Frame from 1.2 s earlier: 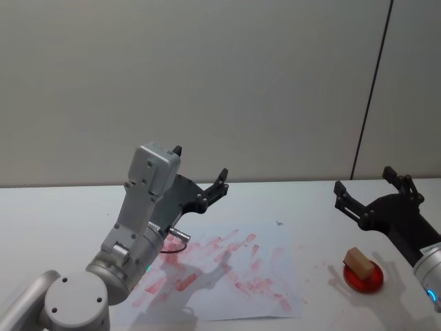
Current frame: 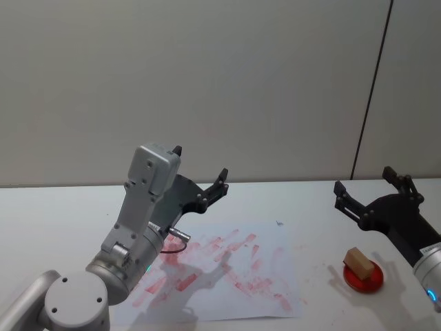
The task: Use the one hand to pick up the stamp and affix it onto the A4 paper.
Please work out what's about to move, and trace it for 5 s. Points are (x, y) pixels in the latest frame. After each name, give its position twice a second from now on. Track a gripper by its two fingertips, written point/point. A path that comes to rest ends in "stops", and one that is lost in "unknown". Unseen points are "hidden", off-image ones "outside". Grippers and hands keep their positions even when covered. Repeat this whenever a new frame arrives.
wooden block stamp: (359, 264) (359, 264) (359, 264) (359, 264) (359, 264) (359, 264) (359, 264) (359, 265) (352, 255) (331, 239) (285, 228)
robot's right gripper: (340, 188)/(385, 174) (340, 193)/(386, 178) (355, 229)/(399, 215) (366, 255)/(410, 240) (355, 262)/(396, 247) (344, 270)/(384, 255) (339, 272)/(375, 258) (347, 269)/(363, 262) (350, 267)/(359, 263) (326, 240)/(335, 236) (268, 231)/(277, 226)

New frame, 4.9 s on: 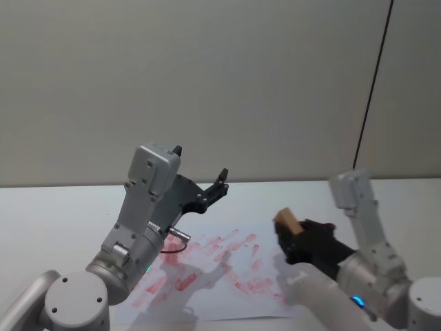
wooden block stamp: (288, 225) (273, 239) (259, 253) (244, 268) (266, 244) (287, 220) (314, 227) (342, 242) (369, 257) (367, 262) (366, 265)
robot's right gripper: (280, 228)/(288, 224) (240, 251)/(248, 246) (237, 269)/(245, 264) (239, 275)/(247, 271) (237, 259)/(245, 255) (267, 221)/(276, 217) (334, 236)/(343, 233) (359, 249)/(368, 246) (362, 263)/(371, 260) (356, 270)/(374, 264) (347, 274)/(383, 262)

